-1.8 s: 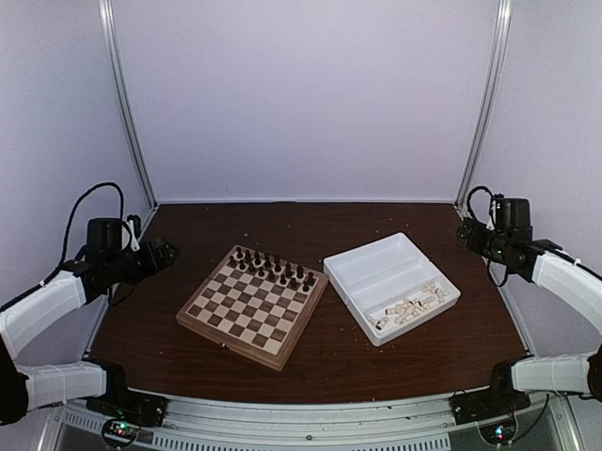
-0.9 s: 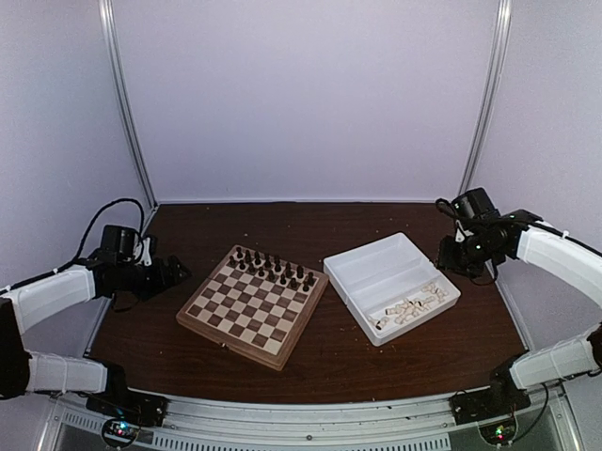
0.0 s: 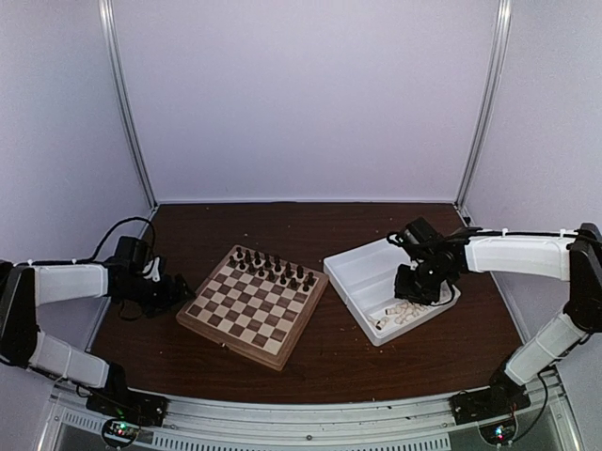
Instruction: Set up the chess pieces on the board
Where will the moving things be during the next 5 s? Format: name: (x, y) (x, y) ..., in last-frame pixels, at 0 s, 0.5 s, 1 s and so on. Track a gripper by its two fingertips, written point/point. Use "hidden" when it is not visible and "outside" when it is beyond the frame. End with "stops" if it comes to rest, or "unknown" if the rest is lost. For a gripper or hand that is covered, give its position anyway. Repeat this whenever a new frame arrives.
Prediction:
left gripper: (195, 298)/(195, 294) (204, 298)/(204, 294) (213, 302)/(213, 299) (207, 294)/(207, 290) (201, 286)/(201, 283) (201, 285)/(201, 282) (201, 284)/(201, 281) (201, 283)/(201, 279) (201, 280)/(201, 277) (202, 277)/(202, 273) (206, 275)/(206, 271)
right gripper: (396, 298)/(404, 297) (389, 305)/(398, 304) (387, 309)/(396, 309) (386, 311)/(395, 311) (385, 312)/(394, 312) (386, 310)/(395, 312) (386, 309)/(396, 311) (386, 309)/(396, 312) (387, 306)/(397, 308) (390, 298)/(397, 298) (385, 300)/(389, 297)

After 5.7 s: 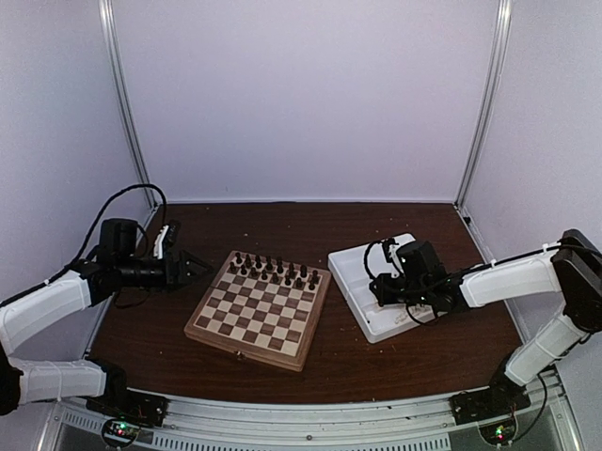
left gripper: (212, 272)/(212, 268) (212, 272)/(212, 268) (213, 272)/(213, 268) (227, 277)/(227, 274) (245, 285)/(245, 281) (264, 293)/(264, 288) (261, 296)/(261, 291) (259, 294)/(259, 290) (258, 296)/(258, 291) (257, 293)/(257, 289) (254, 289)/(246, 273)
right gripper: (377, 304)/(376, 295) (374, 300)/(373, 291) (373, 303)/(374, 295) (362, 287)/(360, 278) (364, 283)/(364, 276) (373, 286)/(376, 281) (398, 288)/(403, 286) (399, 290)/(404, 288) (398, 288)/(404, 286) (389, 279)/(393, 277) (360, 281)/(361, 277)

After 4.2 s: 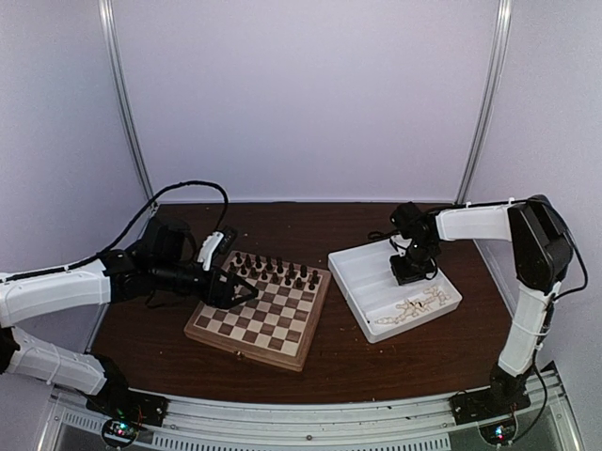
white chess piece: hidden hidden hidden hidden (290, 302) (276, 306) (269, 304) (267, 308) (264, 306) (266, 295) (268, 283)
left gripper: (258, 296)/(258, 291) (256, 291)/(256, 287) (252, 287)/(238, 261) (255, 312)/(255, 273) (260, 329)/(270, 283) (266, 322)/(276, 286) (270, 314)/(277, 298) (269, 314)/(274, 304) (268, 313)/(272, 303) (272, 302)/(272, 291) (275, 291)/(272, 279)
right gripper: (398, 285)/(404, 283) (381, 274)/(385, 272) (341, 287)/(341, 283) (315, 300)/(315, 294) (292, 311)/(292, 305) (279, 315)/(279, 309) (273, 314)/(273, 308) (272, 316)/(272, 310) (269, 314)/(269, 307) (273, 297)/(272, 291) (276, 282)/(274, 277)

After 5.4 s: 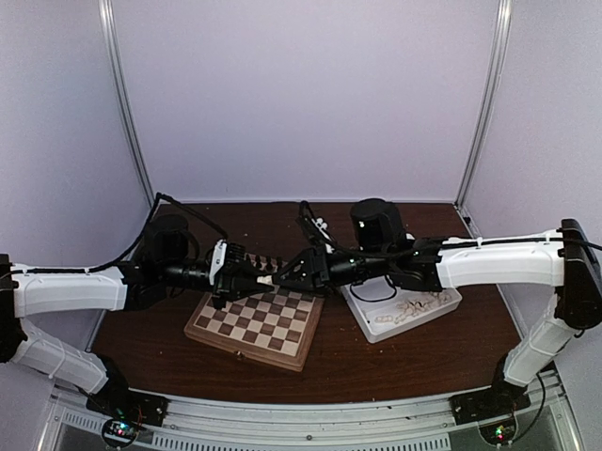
white chess piece: (266, 280) (266, 285) (271, 291) (274, 295) hidden hidden hidden hidden hidden hidden hidden
left gripper: (275, 288)/(273, 276) (275, 292)/(272, 280) (268, 306)/(267, 276) (250, 313)/(252, 273) (212, 300)/(216, 273) (183, 291)/(186, 273) (177, 291)/(179, 276) (179, 291)/(181, 279) stops
right gripper: (274, 283)/(272, 277) (272, 284)/(270, 279) (277, 290)/(275, 285) (281, 301)/(279, 295) (283, 318)/(281, 313) (282, 334)/(278, 330) (275, 343)/(269, 340) (276, 347)/(270, 343) (276, 347)/(269, 343) (276, 346)/(266, 341) (275, 343)/(261, 336)

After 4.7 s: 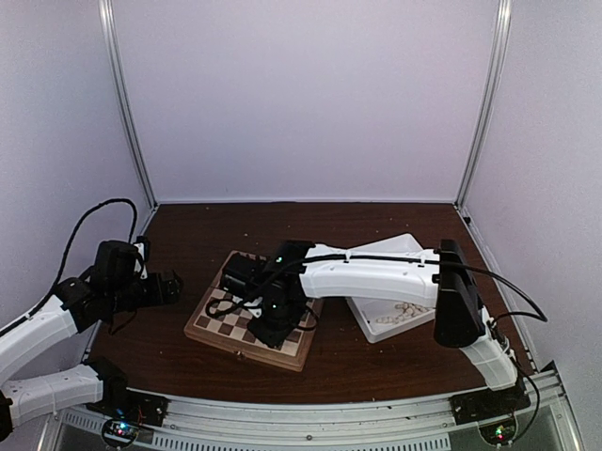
left gripper: (180, 292)/(182, 280) (184, 289)/(185, 278) (192, 279)/(194, 271) (198, 273)/(200, 267) (201, 271)/(203, 266) (205, 269)/(206, 264) (206, 269)/(207, 265) (206, 269)/(207, 265) (208, 270)/(209, 266) stops
right gripper: (277, 345)/(263, 339) (293, 332)/(281, 326) (351, 302)/(341, 295) (382, 290)/(374, 284) (388, 296)/(380, 290) (395, 302)/(386, 296) (399, 305)/(390, 299) (403, 310)/(393, 303) (405, 314)/(394, 307) (406, 316)/(393, 309) (405, 317)/(390, 311)

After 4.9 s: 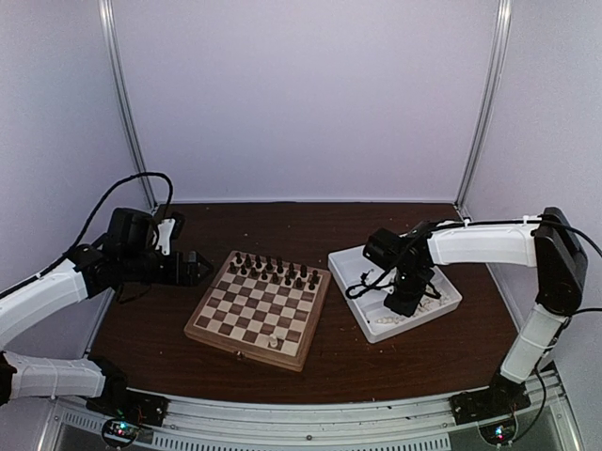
right gripper: (406, 317)/(391, 310) (400, 317)/(385, 312) (400, 317)/(387, 312) (400, 317)/(390, 313) (402, 314)/(392, 311) (396, 306)/(388, 301) (344, 314)/(338, 309) (292, 323)/(289, 318) (290, 334)/(287, 330) (290, 340)/(288, 335) (290, 341)/(287, 335)

